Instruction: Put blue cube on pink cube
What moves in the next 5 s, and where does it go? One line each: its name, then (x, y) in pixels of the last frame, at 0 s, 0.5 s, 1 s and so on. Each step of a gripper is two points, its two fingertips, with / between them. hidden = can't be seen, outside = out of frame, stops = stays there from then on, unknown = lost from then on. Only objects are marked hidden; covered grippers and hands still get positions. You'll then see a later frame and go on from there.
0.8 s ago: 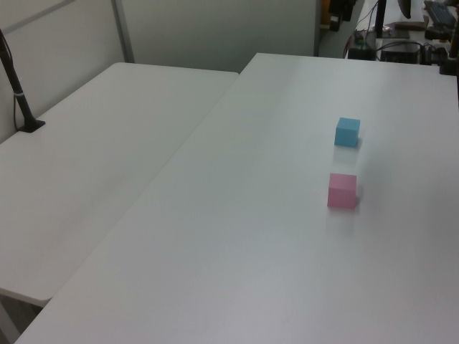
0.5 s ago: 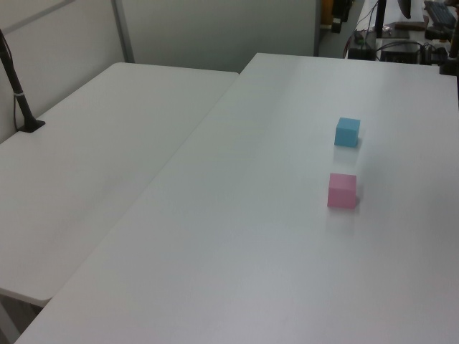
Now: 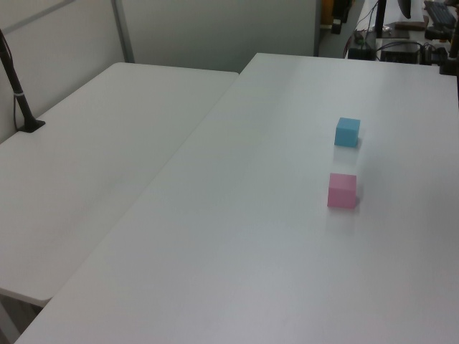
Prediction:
gripper: (342, 23)/(336, 34) (345, 25)/(339, 36) (346, 25)/(340, 36) (347, 23)/(341, 36) (354, 26)/(349, 38) (362, 20)/(359, 32) (368, 41)/(365, 52) (355, 75)/(352, 88) (349, 96)/(345, 109) (350, 111)/(345, 125) (351, 118)/(348, 132)

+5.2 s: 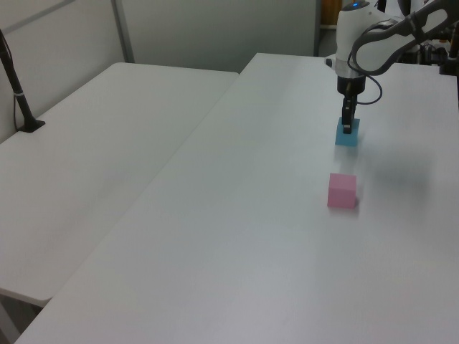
blue cube: (348, 132) (344, 128) (341, 134) (342, 158) (344, 171) (345, 172) (345, 170) stops
gripper: (350, 123)/(347, 133) (347, 120)/(344, 130) (344, 119)/(342, 130) (344, 145)/(340, 158) (348, 160)/(344, 174) (348, 160)/(344, 174) (347, 158)/(344, 172) (349, 156)/(346, 170) (351, 149)/(345, 171) (352, 145)/(346, 167) (344, 78)/(331, 95)

